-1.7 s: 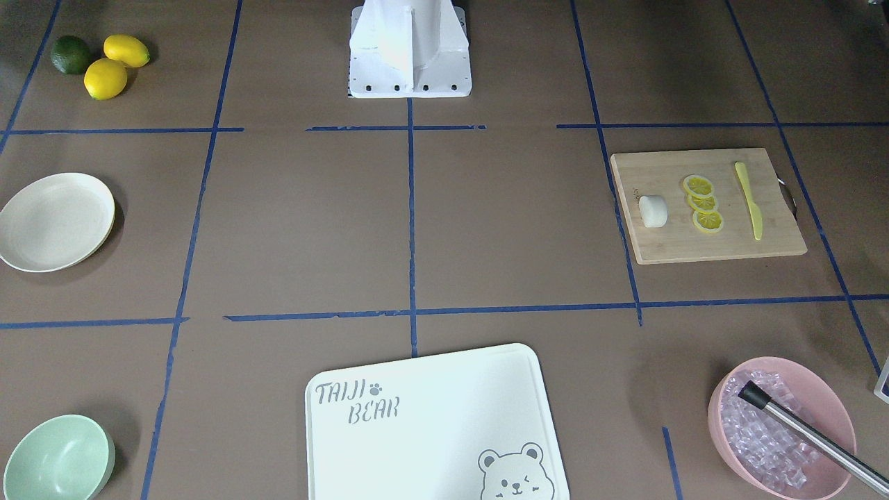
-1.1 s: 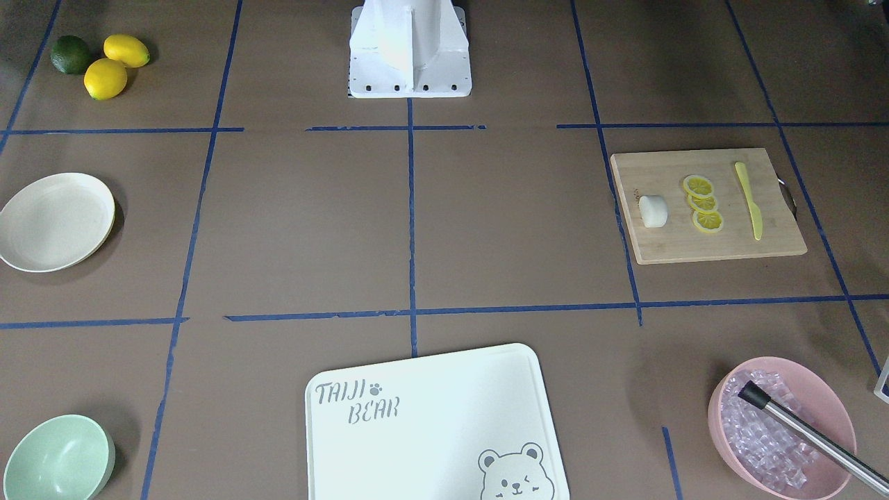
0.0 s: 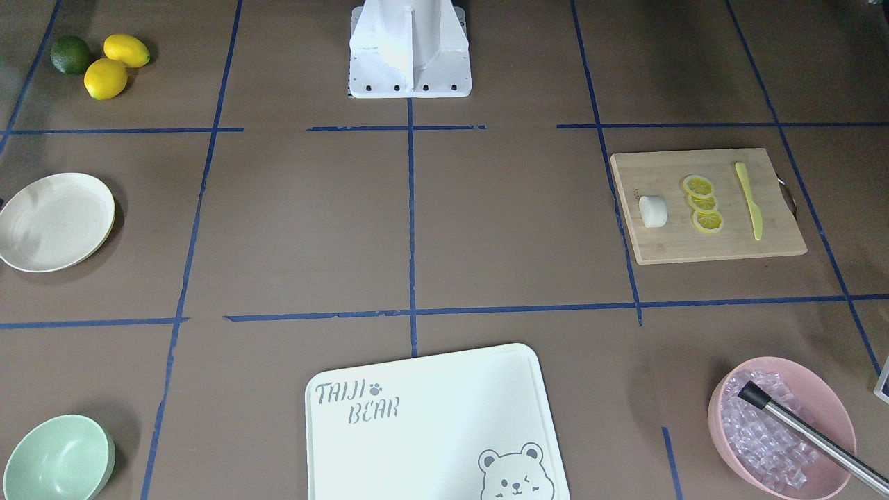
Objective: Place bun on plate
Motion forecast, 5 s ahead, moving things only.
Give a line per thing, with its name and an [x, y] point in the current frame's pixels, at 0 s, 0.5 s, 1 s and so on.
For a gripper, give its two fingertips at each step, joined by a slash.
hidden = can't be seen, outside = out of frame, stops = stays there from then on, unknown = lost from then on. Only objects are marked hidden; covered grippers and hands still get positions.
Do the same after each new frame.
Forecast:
round cream plate: [56, 222] [61, 222] [65, 222] [109, 218] [165, 212] [281, 224] [400, 239] [415, 238] stops
robot's right gripper: [2, 203]/outside [33, 206]/outside [30, 217]/[13, 220] [33, 218]/[30, 218] [101, 210]/[99, 210] [237, 227]/[235, 227] [353, 227]/[351, 226] [382, 221]/[363, 220] [324, 222]/[277, 221] [164, 186]/[102, 198] outside

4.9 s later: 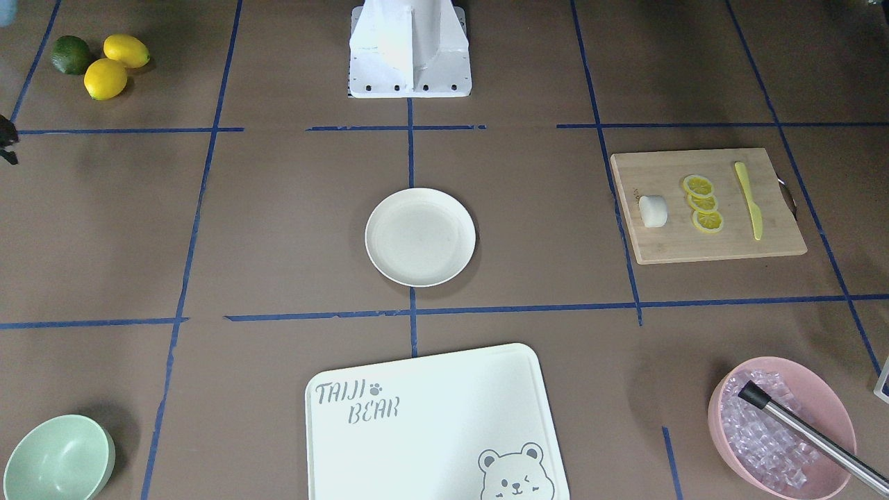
robot's left gripper: outside outside outside/[852, 176] [769, 197]/[721, 191] [694, 206]/[649, 206] [673, 215]/[631, 216] [651, 216]/[634, 216] [622, 209]/[610, 210] [519, 207]/[506, 208] [430, 228]/[418, 231] [420, 234]/[391, 240]
robot's right gripper: [15, 156]/outside outside outside outside stops

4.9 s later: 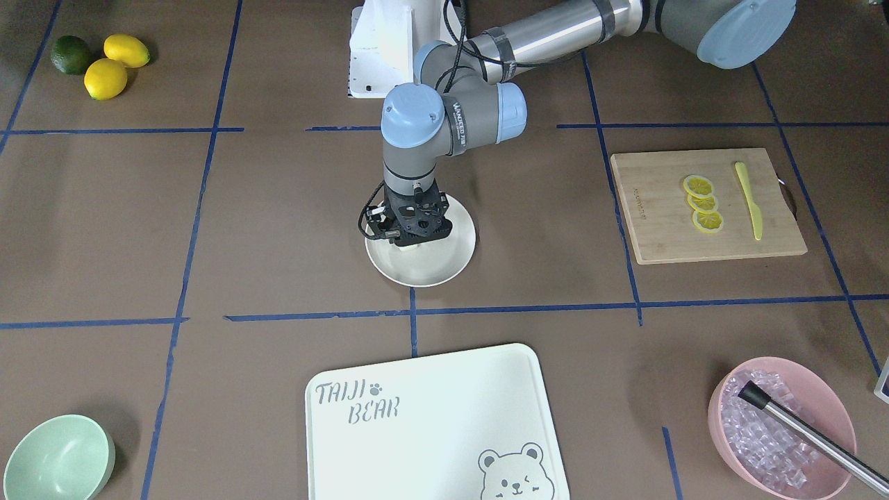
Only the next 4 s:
robot's left gripper: [418, 235]/[393, 240] [430, 230]/[384, 238] [505, 206]/[456, 202] [649, 174]/[602, 156] [836, 152]/[785, 135] outside/[877, 129] outside outside outside

